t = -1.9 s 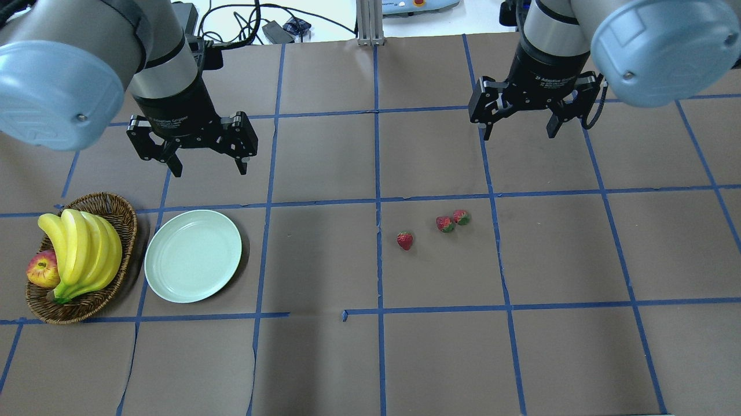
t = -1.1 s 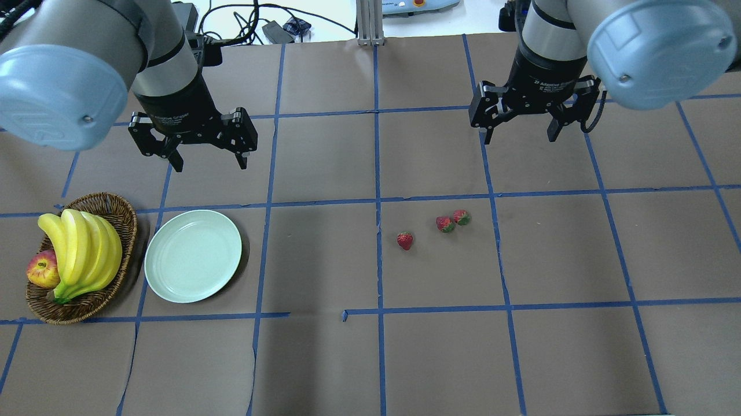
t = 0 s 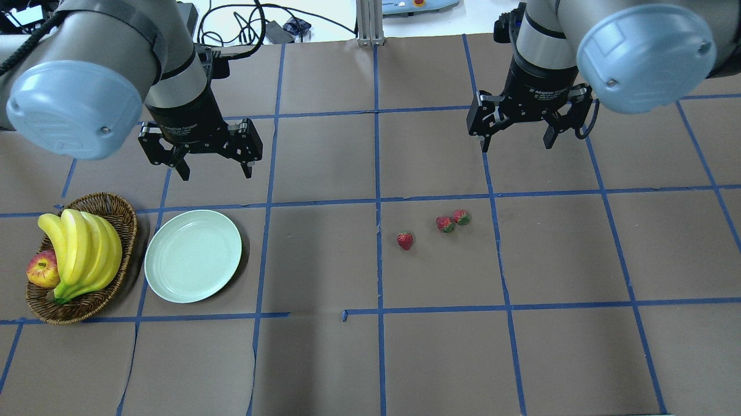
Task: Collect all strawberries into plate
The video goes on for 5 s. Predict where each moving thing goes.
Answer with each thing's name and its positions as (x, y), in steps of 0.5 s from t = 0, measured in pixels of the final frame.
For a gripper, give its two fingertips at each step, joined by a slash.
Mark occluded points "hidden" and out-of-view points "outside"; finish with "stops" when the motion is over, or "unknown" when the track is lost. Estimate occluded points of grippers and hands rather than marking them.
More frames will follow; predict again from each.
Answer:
robot's left gripper: (190, 176)/(247, 174) (191, 178)/(248, 175) (192, 182)/(249, 179) (194, 186)/(250, 183) (194, 187)/(250, 183) (197, 192)/(252, 188) (198, 194)/(253, 191) (198, 195)/(253, 192) (199, 197)/(254, 193) stops
robot's right gripper: (486, 147)/(544, 144) (485, 151)/(542, 148) (481, 155)/(538, 152) (480, 160)/(534, 157) (475, 167)/(528, 163) (459, 178)/(505, 176) (448, 207)/(486, 205) (446, 217)/(480, 217) (453, 218)/(486, 216) stops

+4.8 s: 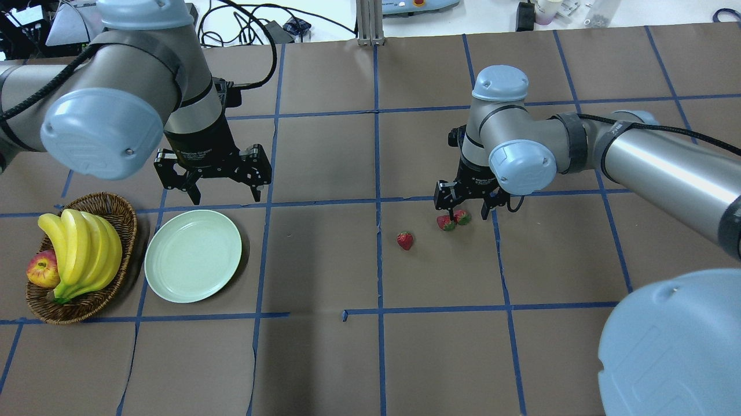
red strawberry: (461, 217) (461, 217) (461, 217) (461, 217) (461, 217) (462, 217) (463, 217) (464, 217) (445, 211) (421, 202) (397, 194)
robot's right gripper: (452, 217)/(483, 216) (454, 215)/(485, 213) (449, 205)/(480, 208) (445, 205)/(476, 214) (447, 214)/(478, 223) (452, 215)/(481, 223) (452, 212)/(481, 221) (454, 216)/(476, 222) (465, 206)/(479, 210) (460, 171)/(476, 175) (395, 186)/(411, 189)

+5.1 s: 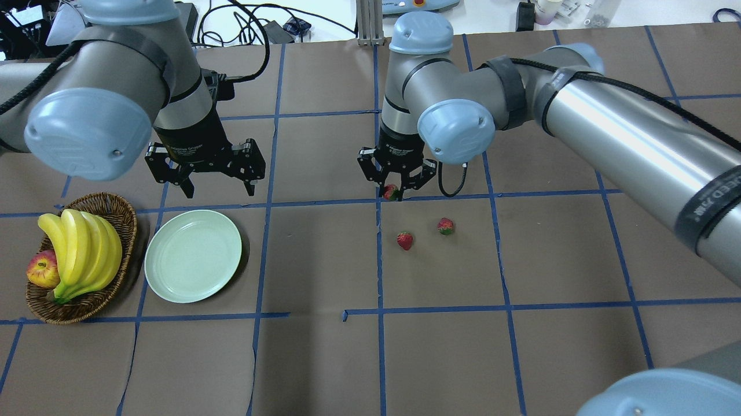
red strawberry: (391, 192) (369, 214) (361, 236) stops
red strawberry: (446, 226) (446, 226) (446, 226) (446, 226) (446, 226) (446, 226) (446, 226) (446, 216) (446, 204) (422, 187) (374, 187)
robot's left gripper: (195, 194)/(250, 192) (195, 191)/(250, 188) (197, 194)/(252, 191) (199, 196)/(253, 193) (199, 196)/(254, 193) (200, 196)/(254, 193) (201, 197)/(255, 194) (203, 203)/(257, 200) (203, 204)/(257, 201) (201, 199)/(255, 196) (164, 190)/(219, 181)
robot's right gripper: (383, 194)/(399, 197) (354, 224)/(369, 226) (355, 240)/(371, 242) (348, 231)/(379, 236) (383, 190)/(428, 192) (427, 196)/(469, 190) (430, 220)/(469, 213) (436, 230)/(465, 224) (442, 221)/(456, 218) (419, 180)/(434, 178) (359, 193)/(375, 192)

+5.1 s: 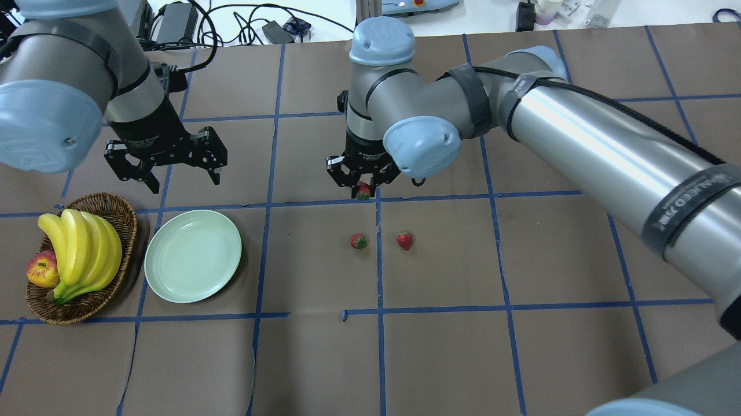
red strawberry: (364, 191) (327, 223) (323, 229) stops
red strawberry: (404, 240) (404, 240) (404, 240) (404, 240) (404, 240) (404, 240) (404, 240) (404, 240) (404, 240) (406, 239) (408, 226)
robot's left gripper: (155, 189)/(210, 179) (145, 189)/(200, 177) (145, 190)/(201, 179) (146, 191)/(202, 180) (147, 191)/(202, 181) (146, 190)/(202, 179) (149, 191)/(204, 180) (155, 198)/(209, 189) stops
robot's right gripper: (347, 201)/(363, 200) (319, 227)/(334, 226) (317, 236)/(331, 234) (312, 236)/(339, 233) (306, 218)/(349, 213) (357, 189)/(401, 179) (397, 211)/(437, 197) (400, 230)/(438, 217) (392, 239)/(429, 228) (398, 241)/(418, 235) (402, 230)/(415, 227)

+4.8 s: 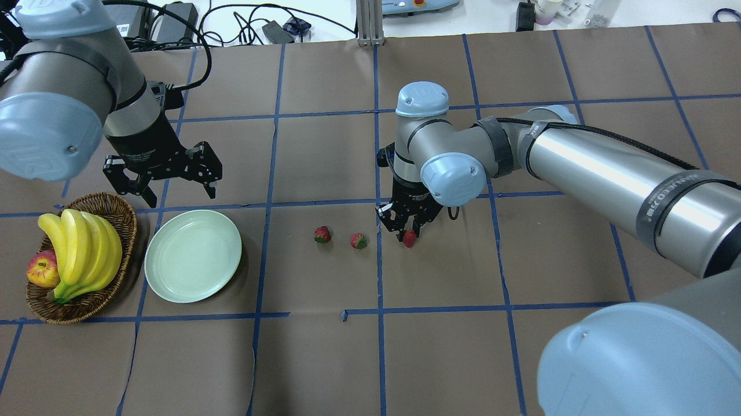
red strawberry: (409, 238) (401, 204) (371, 198) (347, 197) (344, 212) (341, 227) stops
robot's left gripper: (158, 203)/(212, 195) (159, 200)/(213, 191) (159, 198)/(213, 188) (155, 198)/(208, 187) (157, 202)/(211, 191) (159, 204)/(213, 193) (160, 205)/(213, 194) (164, 205)/(216, 194) (174, 207)/(226, 195) (220, 209)/(268, 196) (261, 208)/(304, 193)
robot's right gripper: (402, 237)/(415, 234) (399, 198)/(413, 195) (373, 180)/(388, 177) (338, 198)/(352, 195) (330, 217)/(344, 214) (334, 228)/(349, 224) (327, 228)/(356, 221) (323, 204)/(366, 194) (369, 172)/(418, 161) (428, 156)/(480, 144) (456, 152)/(508, 140)

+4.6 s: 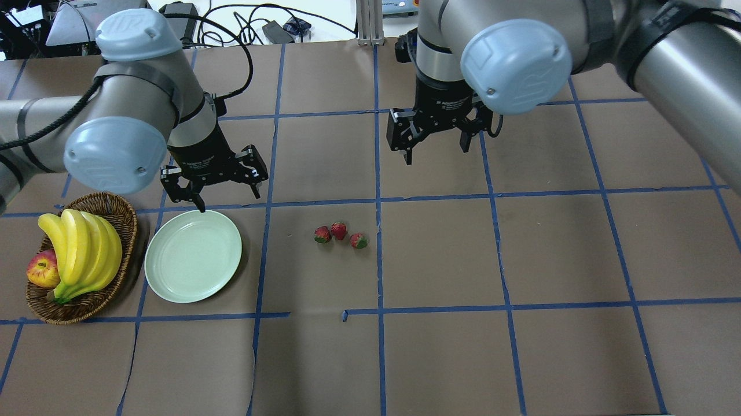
red strawberry: (322, 235) (322, 235) (322, 235) (322, 235) (322, 235) (321, 237) (320, 235) (311, 226) (255, 212) (195, 235) (195, 251)
robot's left gripper: (227, 209)/(274, 196) (265, 209)/(307, 194) (289, 219)/(329, 216) (301, 222)/(339, 230) (305, 229)/(338, 241) (307, 231)/(335, 244) (315, 236)/(326, 241) (307, 226)/(318, 231) (248, 212)/(260, 217) (185, 235)/(197, 240) (176, 245)/(191, 252)
robot's right gripper: (433, 154)/(485, 143) (459, 151)/(511, 140) (463, 152)/(515, 141) (463, 159)/(514, 148) (462, 163)/(512, 153) stops

